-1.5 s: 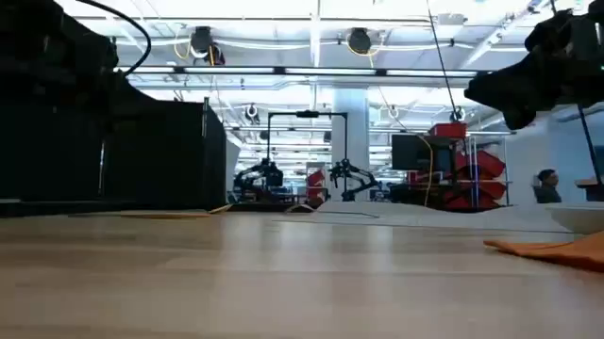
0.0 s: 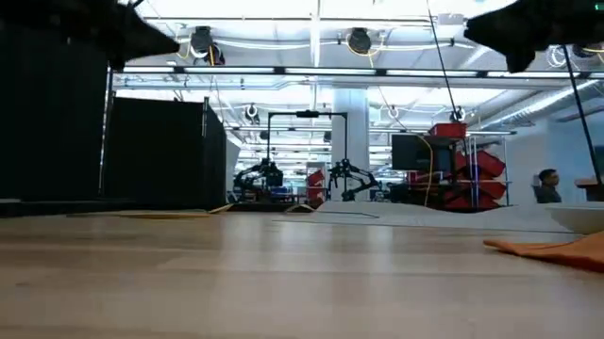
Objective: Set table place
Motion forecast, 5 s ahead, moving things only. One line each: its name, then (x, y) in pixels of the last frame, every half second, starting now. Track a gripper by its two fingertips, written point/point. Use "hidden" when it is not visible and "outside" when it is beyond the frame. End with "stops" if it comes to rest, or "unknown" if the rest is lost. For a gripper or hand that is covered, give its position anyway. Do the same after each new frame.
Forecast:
left gripper: (179, 45)/(176, 50) (141, 52)/(136, 52) (102, 58)/(97, 55) (132, 67)/(127, 66) (122, 47)/(116, 46) outside outside outside outside outside outside
right gripper: (463, 35)/(466, 24) (444, 24)/(448, 15) (424, 12)/(429, 7) (431, 34)/(435, 27) (435, 34)/(438, 26) (432, 29)/(436, 22) (430, 25)/(434, 19) (428, 23)/(432, 17) stops

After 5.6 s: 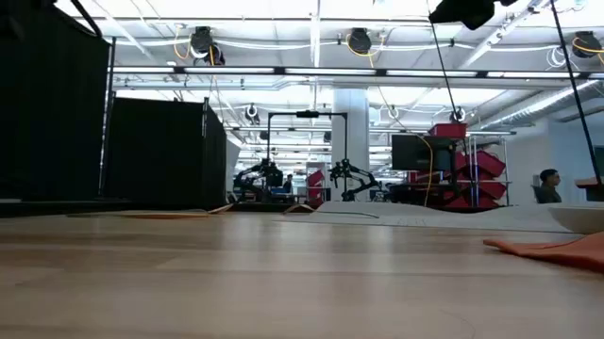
orange faceted plastic cup: hidden hidden hidden hidden hidden (2, 82) (12, 102) (55, 134) (135, 131) (214, 127) (248, 131)
left gripper: outside outside outside outside outside outside outside (48, 77)/(60, 77) (127, 86)/(136, 84) (205, 94)/(211, 91) (241, 104)/(245, 100)
right gripper: (428, 21)/(432, 15) (428, 20)/(432, 14) (428, 20)/(432, 14) (427, 22)/(430, 16) (424, 25)/(428, 19) (423, 23)/(427, 17) (423, 23)/(427, 17) (423, 26)/(427, 20) (423, 42)/(427, 37) (424, 58)/(427, 53) (424, 74)/(428, 68)

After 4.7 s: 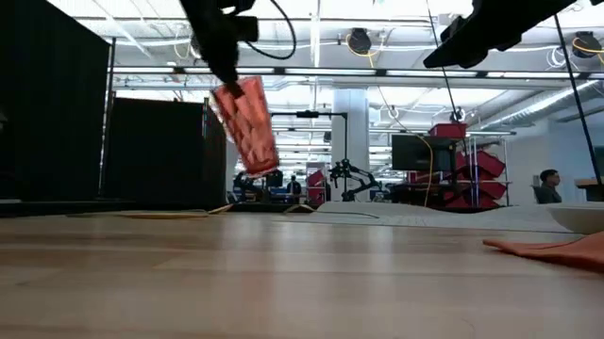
orange faceted plastic cup: (245, 126) (249, 135) (253, 144) (255, 154) (254, 160) (252, 166) (252, 171) stops
left gripper: (237, 98)/(242, 94) (243, 108)/(247, 104) (249, 119)/(253, 115) (252, 131)/(255, 126) (250, 137)/(254, 132) (249, 143)/(253, 138) (250, 148)/(254, 144) (255, 145)/(259, 142) (260, 129)/(263, 127) (270, 124)/(274, 123) (283, 131)/(288, 130)
right gripper: (424, 65)/(428, 59) (425, 80)/(429, 74) (426, 91)/(430, 86) (425, 91)/(430, 85) (424, 88)/(428, 83) (423, 86)/(427, 81) (422, 84)/(425, 79) (420, 83)/(424, 78) (420, 82)/(424, 77) (426, 79)/(430, 74) (437, 75)/(440, 68)

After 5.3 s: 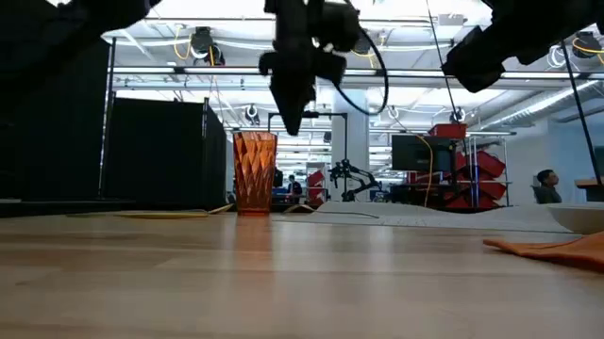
grey woven placemat: (434, 217) (434, 217) (434, 217) (434, 217) (435, 217) (436, 216) (440, 215) (429, 215) (418, 214) (411, 208) (414, 193)
left gripper: (292, 136)/(296, 135) (314, 176)/(317, 176) (329, 204)/(333, 203) (342, 220)/(344, 216) (346, 225)/(348, 221) (350, 226)/(352, 223) (361, 227)/(363, 223) (344, 226)/(347, 224) (331, 219)/(334, 217) (326, 202)/(328, 200) (337, 175)/(340, 173)
right gripper: (444, 73)/(446, 64) (455, 45)/(460, 38) outside outside outside outside outside outside outside outside outside

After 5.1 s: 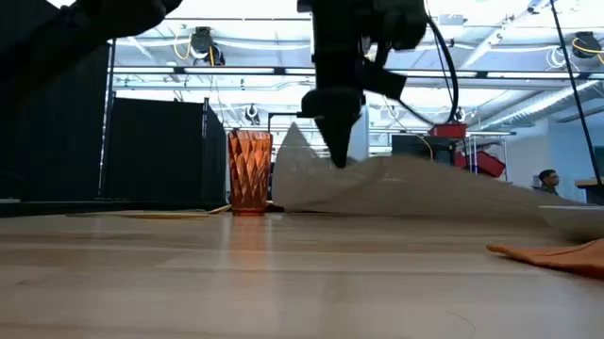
orange faceted plastic cup: (249, 172) (249, 172) (249, 172) (249, 172) (249, 172) (245, 172) (226, 173) stops
grey woven placemat: (415, 190) (422, 157) (427, 141) (425, 138) (417, 124) (400, 101) (288, 134) (394, 110) (340, 139) (293, 145) (267, 153)
left gripper: (340, 169)/(343, 167) (336, 113)/(339, 111) (330, 73)/(332, 71) (320, 49)/(323, 47) (303, 38)/(306, 36) outside (207, 10)/(210, 8) outside (175, 53)/(179, 50) (155, 39)/(161, 36) (126, 46)/(133, 43)

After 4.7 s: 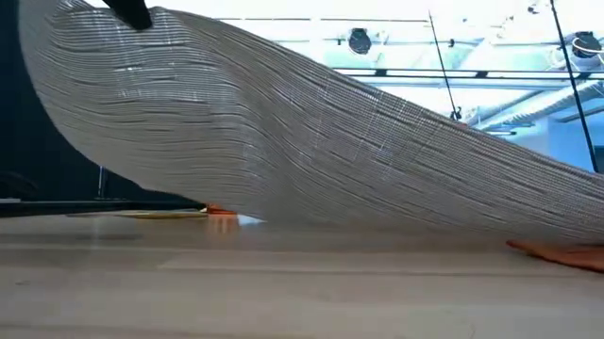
grey woven placemat: (283, 137) (257, 163) (316, 240) (316, 240) (316, 240) (316, 240) (316, 240) (316, 240) (316, 240) (312, 239) (305, 238)
left gripper: (142, 30)/(149, 27) (115, 57)/(123, 53) (94, 72)/(104, 67) (126, 78)/(136, 74) (180, 102)/(188, 98) (188, 100)/(195, 96) (187, 95)/(194, 91) (186, 81)/(193, 76) (182, 57)/(190, 51) (184, 49)/(192, 44) (189, 52)/(198, 47)

